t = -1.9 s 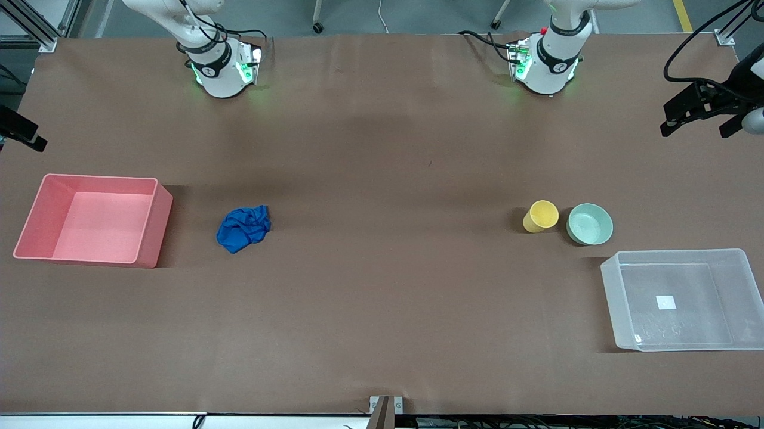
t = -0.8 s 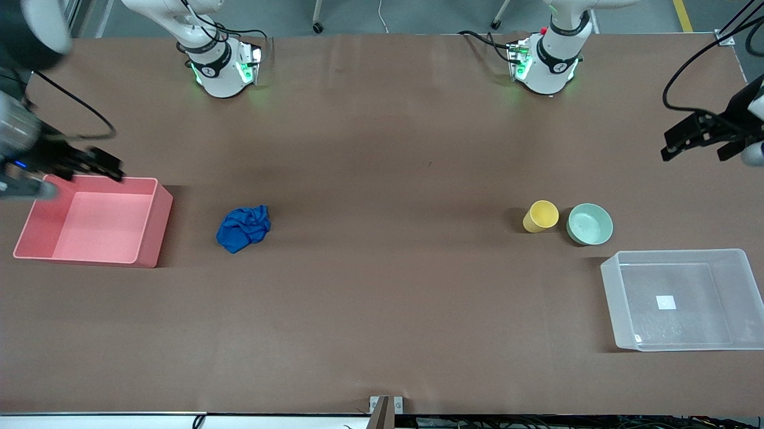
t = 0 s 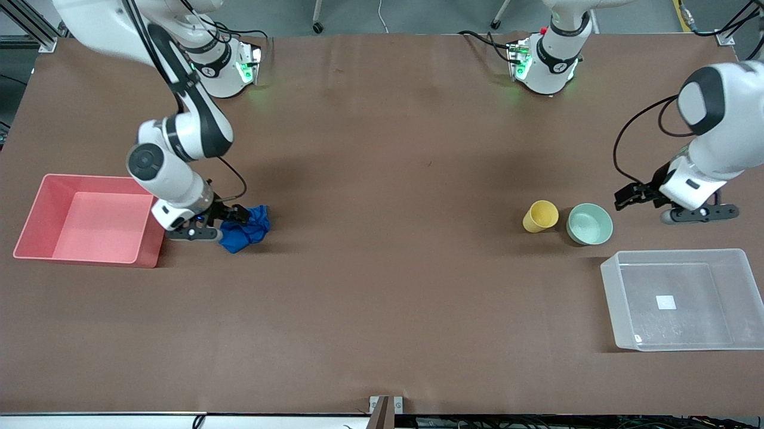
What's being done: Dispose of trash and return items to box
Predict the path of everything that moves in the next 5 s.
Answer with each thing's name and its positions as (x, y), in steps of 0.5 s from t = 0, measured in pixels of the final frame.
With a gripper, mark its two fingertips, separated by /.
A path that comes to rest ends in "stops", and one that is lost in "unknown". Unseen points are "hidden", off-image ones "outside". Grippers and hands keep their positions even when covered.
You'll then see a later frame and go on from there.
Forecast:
crumpled blue cloth: (243, 228) (245, 228) (240, 224) (235, 220) (157, 213) (91, 214) (116, 221) stops
mint green bowl: (590, 224) (590, 224) (589, 224) (588, 224) (587, 228) (593, 230) (624, 237) (669, 273) (666, 294) (657, 302) (658, 304)
robot's left gripper: (620, 207)/(655, 204) (606, 222)/(636, 219) (596, 227)/(624, 224) (595, 228)/(609, 226) (603, 229)/(604, 229) (609, 231)/(610, 231) (641, 237)/(643, 237) (691, 276)/(693, 276) (691, 301)/(693, 301) (676, 303)/(682, 304) (691, 299)/(727, 302)
robot's right gripper: (212, 223)/(243, 223) (227, 229)/(255, 229) (238, 231)/(247, 231) (235, 224)/(239, 224) (151, 214)/(155, 214) (75, 219)/(79, 218) (96, 219)/(106, 217) (65, 224)/(101, 222) (39, 185)/(83, 192) outside/(25, 135) outside/(42, 142)

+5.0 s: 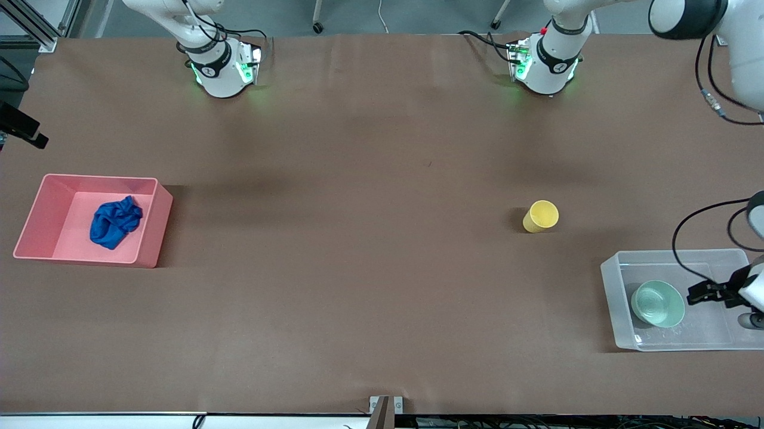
yellow cup: (541, 216) (541, 216) (541, 216) (541, 216) (541, 216) (542, 219) (560, 230) (614, 251) (670, 282) (669, 298) (664, 304)
robot's left gripper: (690, 300)/(724, 303) (658, 259)/(697, 263) (593, 219)/(627, 221) (564, 215)/(595, 218) (545, 212)/(571, 215) (546, 217)/(551, 218) (562, 230)/(563, 230) (628, 255)/(629, 255) (696, 288)/(697, 289) (681, 305)/(682, 305) (678, 307)/(694, 311)

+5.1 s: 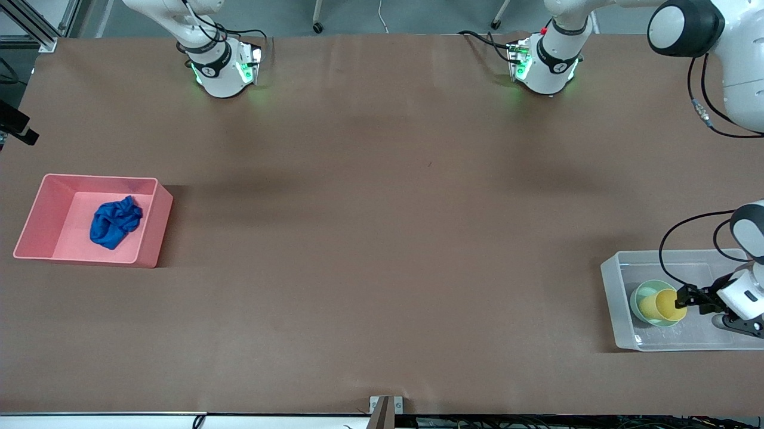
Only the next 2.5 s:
robot's left gripper: (678, 306)/(698, 311) (675, 292)/(716, 302) (665, 263)/(707, 273) (660, 214)/(708, 223) (663, 167)/(719, 176) (681, 138)/(739, 143)

